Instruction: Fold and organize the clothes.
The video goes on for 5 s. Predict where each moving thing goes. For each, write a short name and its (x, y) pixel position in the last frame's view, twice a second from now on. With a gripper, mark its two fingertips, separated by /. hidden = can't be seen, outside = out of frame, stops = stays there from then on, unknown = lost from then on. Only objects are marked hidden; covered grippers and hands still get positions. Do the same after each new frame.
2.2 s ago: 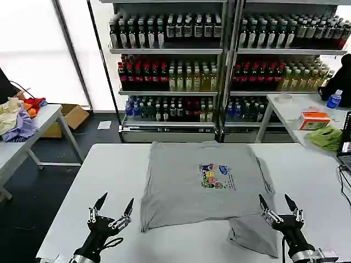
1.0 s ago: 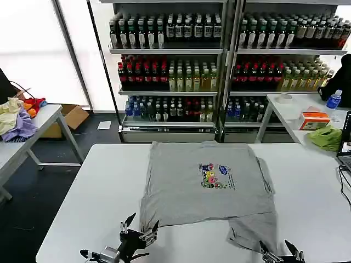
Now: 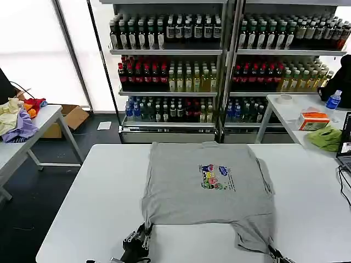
gray printed shirt: (209, 191) (206, 195) (203, 200) (202, 199) (201, 188) (199, 182) (199, 181) (199, 181) (199, 181) (199, 185) (192, 202)
robot's left gripper: (151, 227)/(151, 227) (146, 227)/(146, 227) (136, 235)/(137, 235) (131, 229)/(132, 229) (138, 197)/(138, 197) (131, 182)/(149, 186) (128, 187)/(146, 191) (141, 198)/(141, 198) (141, 202)/(141, 202) (136, 206)/(136, 206) (125, 227)/(125, 227)
robot's right gripper: (269, 249)/(269, 249) (268, 250)/(268, 250) (264, 257)/(264, 257) (263, 229)/(263, 229) (262, 191)/(262, 191) (239, 175)/(257, 173) (244, 179)/(263, 178) (258, 202)/(258, 202) (259, 205)/(259, 205) (258, 209)/(258, 209) (256, 231)/(256, 231)

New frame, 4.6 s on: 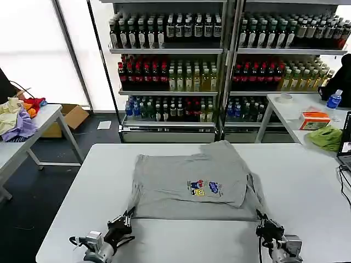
gray printed shirt: (199, 186) (191, 205) (187, 210) (187, 210) (187, 210) (187, 210) (187, 210) (188, 210) (187, 207) (186, 205) (186, 209)
robot's left gripper: (135, 208)/(135, 208) (121, 232)/(123, 232) (96, 238)/(118, 239) (93, 212)/(113, 215) (107, 184)/(123, 188) (115, 172)/(130, 176) (128, 174)/(132, 175) (132, 176)/(132, 176) (132, 169)/(132, 169) (125, 165)/(125, 165) (114, 179)/(114, 179)
robot's right gripper: (257, 212)/(257, 212) (255, 234)/(255, 234) (254, 224)/(276, 223) (253, 176)/(273, 174) (222, 156)/(237, 152) (213, 155)/(221, 154) (215, 157)/(215, 157) (214, 158)/(214, 158) (215, 156)/(215, 156) (224, 143)/(224, 143) (233, 159)/(233, 159)

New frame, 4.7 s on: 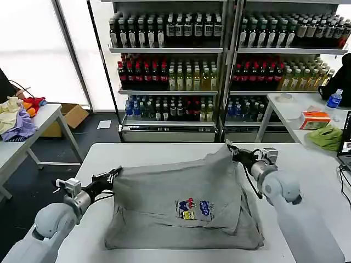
gray printed shirt: (186, 204) (186, 212) (185, 220) (185, 224) (186, 224) (186, 224) (190, 223) (168, 221) (139, 217) (143, 216) (155, 217)
robot's left gripper: (121, 168)/(122, 168) (111, 186)/(111, 186) (104, 211)/(123, 218) (91, 209)/(112, 214) (102, 215)/(123, 216) (122, 225)/(122, 225) (131, 226)/(131, 226) (103, 211)/(104, 211) (69, 194)/(69, 194) (101, 188)/(101, 188) (138, 194)/(138, 194)
robot's right gripper: (229, 145)/(229, 145) (235, 173)/(235, 173) (234, 200)/(253, 198) (250, 187)/(270, 185) (258, 190)/(279, 187) (257, 193)/(278, 190) (254, 194)/(276, 191) (253, 193)/(274, 190) (250, 196)/(271, 193) (244, 201)/(266, 197) (241, 202)/(262, 200)

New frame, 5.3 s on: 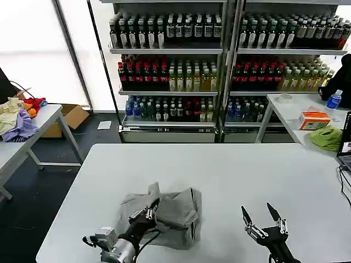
gray printed shirt: (160, 218) (160, 218) (161, 218) (161, 219) (161, 219) (162, 219) (159, 218) (116, 208) (84, 198) (105, 196) (146, 199)
robot's left gripper: (158, 200)/(158, 200) (174, 208)/(192, 208) (161, 202)/(179, 201) (116, 200)/(136, 198) (117, 208)/(137, 207) (135, 213)/(136, 213) (135, 211)/(136, 211) (95, 197)/(96, 196) (53, 174)/(54, 174) (110, 174)/(111, 174) (175, 187)/(193, 183)
robot's right gripper: (243, 203)/(264, 201) (248, 203)/(270, 201) (249, 201)/(271, 200) (251, 201)/(272, 199) (251, 201)/(272, 199) (252, 201)/(273, 200) (251, 200)/(272, 199) (251, 198)/(272, 197) (249, 200)/(270, 198) (246, 203)/(268, 201) (243, 206)/(265, 205)

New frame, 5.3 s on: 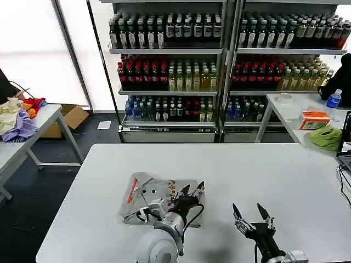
gray printed shirt: (162, 201) (166, 202) (181, 202) (197, 202) (209, 202) stops
robot's left gripper: (189, 187)/(207, 183) (145, 172)/(163, 168) (105, 167)/(124, 162) (96, 168)/(115, 162) (95, 168)/(114, 162) (98, 169)/(116, 162) (94, 174)/(113, 168) (94, 176)/(112, 170) (96, 177)/(115, 172) (91, 176)/(112, 174) (96, 178)/(118, 180)
robot's right gripper: (234, 202)/(255, 201) (200, 200)/(200, 200) (184, 199)/(184, 199) (209, 196)/(209, 196) (231, 194)/(248, 192) (225, 179)/(243, 175) (213, 188)/(231, 185) (215, 191)/(233, 189) (245, 168)/(266, 166) (281, 175)/(305, 174) (292, 181)/(316, 181)

